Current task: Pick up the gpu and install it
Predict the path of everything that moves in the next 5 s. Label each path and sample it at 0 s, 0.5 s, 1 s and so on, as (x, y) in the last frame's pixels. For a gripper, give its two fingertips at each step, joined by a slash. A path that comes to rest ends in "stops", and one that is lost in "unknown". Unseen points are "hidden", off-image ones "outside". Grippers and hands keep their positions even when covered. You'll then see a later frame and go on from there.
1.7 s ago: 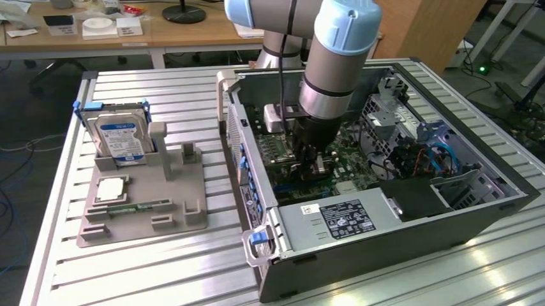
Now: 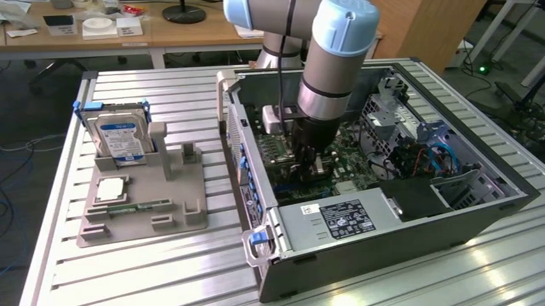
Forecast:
gripper: (297, 177)/(299, 184) (296, 178)/(299, 185) (296, 178)/(298, 185) (296, 175)/(299, 182) (298, 168)/(301, 178) (300, 162)/(303, 172) (301, 156)/(305, 166) (303, 158)/(305, 163) stops

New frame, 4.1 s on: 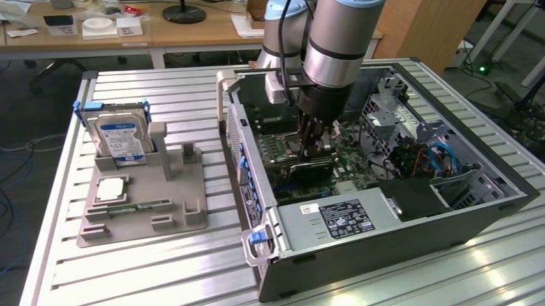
gripper: (304, 160)/(304, 160) (304, 160)/(304, 160) (304, 160)/(304, 160) (304, 160)/(304, 160) (299, 161)/(299, 161) (289, 162)/(290, 163) (287, 161)/(287, 161) (281, 162)/(281, 162) (274, 162)/(274, 162) (268, 162)/(268, 162) (266, 157)/(266, 157)

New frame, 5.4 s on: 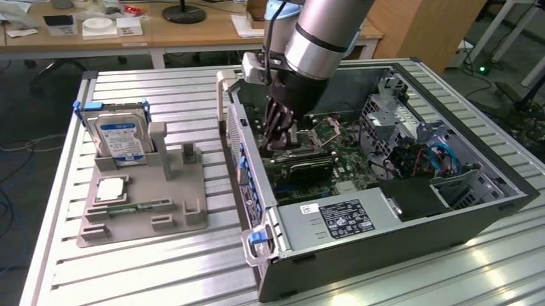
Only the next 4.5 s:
gripper: (265, 156)/(265, 156) (264, 156)/(264, 156) (262, 156)/(262, 157) (262, 159)/(262, 159) (263, 161)/(263, 161) (266, 160)/(266, 161) (268, 159)/(268, 159) (275, 159)/(275, 160) (276, 157)/(276, 157) (273, 155)/(273, 155)

